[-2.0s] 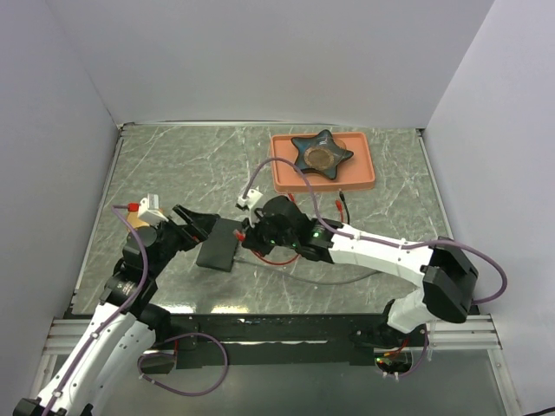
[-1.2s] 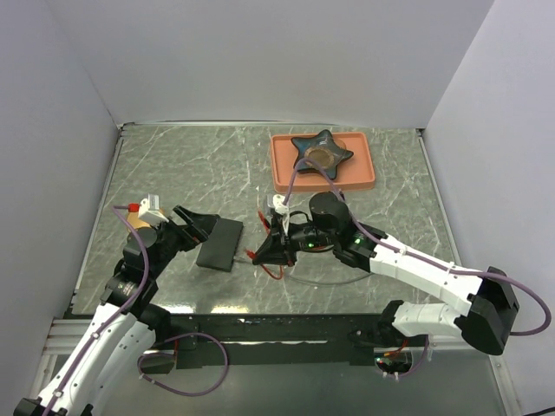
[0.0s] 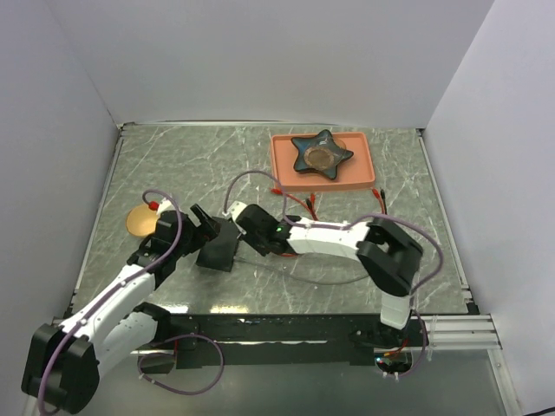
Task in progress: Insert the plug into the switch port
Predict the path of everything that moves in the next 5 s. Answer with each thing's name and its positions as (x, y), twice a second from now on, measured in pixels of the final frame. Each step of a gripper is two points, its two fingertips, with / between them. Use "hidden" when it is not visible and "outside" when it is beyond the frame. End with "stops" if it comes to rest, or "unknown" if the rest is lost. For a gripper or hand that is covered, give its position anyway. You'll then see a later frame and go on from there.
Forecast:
robot's left gripper: (198, 239)/(219, 225) (197, 244)/(217, 230) (201, 245)/(219, 233) (201, 244)/(218, 233) (202, 244)/(219, 232) (202, 244)/(219, 233) (203, 244)/(219, 234) (203, 243)/(219, 234) (202, 244)/(216, 237) stops
robot's right gripper: (261, 243)/(261, 243) (257, 250)/(257, 250) (250, 253)/(250, 253) (250, 255)/(250, 255) (249, 256)/(249, 256) (248, 255)/(248, 255) (248, 256)/(248, 256) (247, 256)/(247, 256) (244, 255)/(244, 255) (243, 260)/(243, 260) (243, 252)/(243, 252)

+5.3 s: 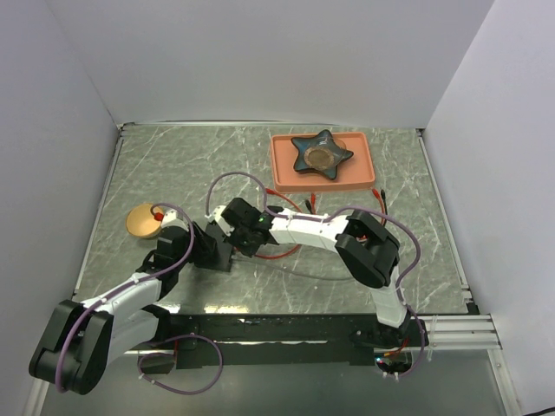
robot's left gripper: (202, 244)/(215, 239) (204, 246)/(215, 242) (206, 246)/(217, 242) (208, 246)/(219, 242) (209, 246)/(220, 242) (204, 254)/(227, 246) (199, 245)/(223, 236) (195, 230)/(217, 223) stops
robot's right gripper: (243, 252)/(243, 252) (245, 256)/(245, 256) (247, 257)/(247, 257) (247, 257)/(247, 257) (248, 257)/(248, 257) (239, 260)/(245, 252) (241, 255)/(258, 234) (281, 226)/(307, 214) (294, 217)/(321, 211) (303, 209)/(326, 208) (309, 203)/(321, 203)

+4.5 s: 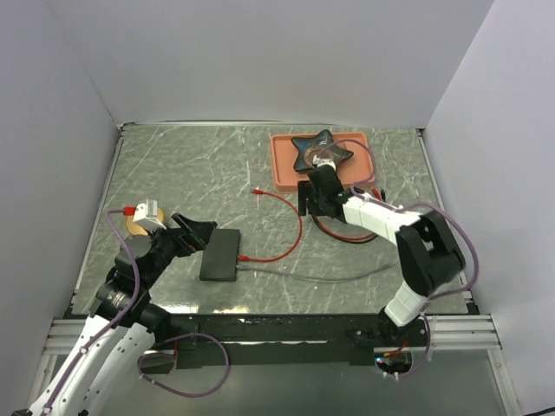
red ethernet cable: (349, 220) (349, 220) (347, 221) (341, 225) (335, 230) (330, 233) stops
black ethernet cable: (349, 225) (349, 225) (348, 230) (342, 235) (336, 239) stops
robot's right gripper: (303, 209)/(326, 208) (309, 203)/(321, 203) (313, 207)/(313, 207) (302, 203)/(302, 203) (284, 230)/(307, 219) (277, 233)/(294, 223) (282, 243)/(294, 235) (287, 239)/(289, 237) (280, 240)/(292, 230) (281, 243)/(287, 238) (282, 241)/(287, 237)

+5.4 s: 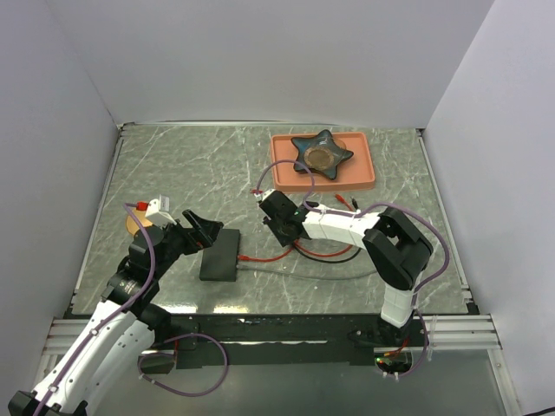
red ethernet cable: (330, 234) (330, 234) (329, 234) (328, 234) (312, 235) (301, 236) (298, 238) (299, 236) (299, 234) stops
black ethernet cable: (333, 241) (333, 241) (333, 241) (332, 241) (318, 241) (311, 242) (309, 243) stops
robot's left gripper: (200, 229)/(221, 223) (200, 230)/(221, 223) (200, 230)/(221, 223) (200, 230)/(221, 223) (213, 233)/(233, 227) (244, 242)/(258, 238) (260, 236)/(262, 236) (261, 231)/(262, 231) (259, 226)/(260, 226) (258, 225)/(259, 225) (233, 228)/(253, 221)
robot's right gripper: (284, 240)/(288, 236) (286, 240)/(293, 235) (287, 241)/(295, 236) (288, 241)/(290, 239) (274, 245)/(276, 243) (269, 252)/(270, 249) (268, 256)/(270, 253) (266, 257)/(283, 234) (260, 247)/(272, 233) (258, 235)/(258, 235) (267, 240)/(267, 240)

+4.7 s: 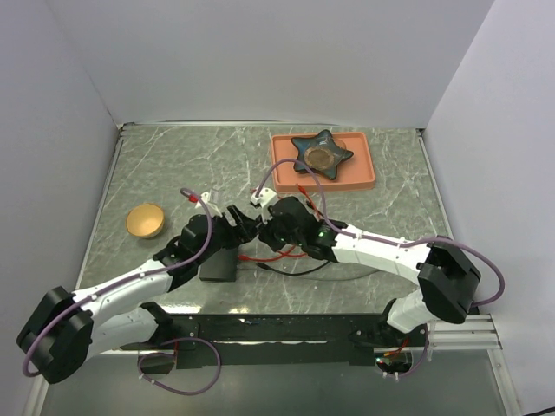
black network switch: (220, 255) (220, 255) (220, 255) (220, 255) (220, 255) (220, 255) (220, 255) (224, 253) (230, 251) stops
robot's left gripper: (243, 229)/(261, 223) (228, 226)/(247, 221) (237, 229)/(254, 229) (258, 236)/(259, 236) (258, 235)/(258, 235) (239, 234)/(257, 233) (208, 231)/(229, 223) (202, 250)/(221, 237) (221, 235)/(238, 224) (216, 236)/(234, 226) (214, 242)/(232, 233)
robot's right gripper: (261, 236)/(261, 236) (270, 243)/(271, 243) (268, 249)/(268, 248) (264, 245)/(265, 244) (263, 243)/(264, 243) (264, 241)/(265, 240) (257, 240)/(258, 240) (259, 252)/(260, 252) (265, 253)/(266, 252) (271, 254)/(272, 253) (266, 256)/(267, 255)

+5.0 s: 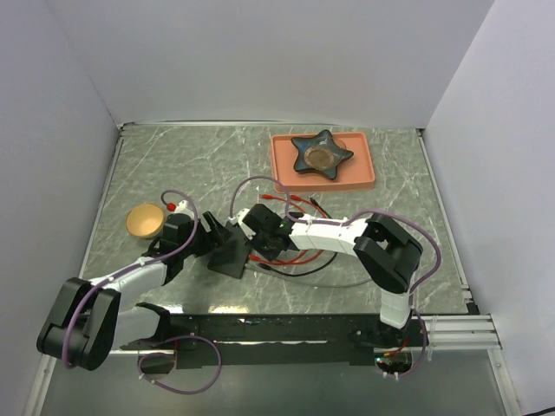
grey ethernet cable: (324, 284) (324, 284) (324, 284) (324, 284) (324, 284) (324, 283) (323, 282) (323, 282) (323, 281) (321, 285) (317, 293)

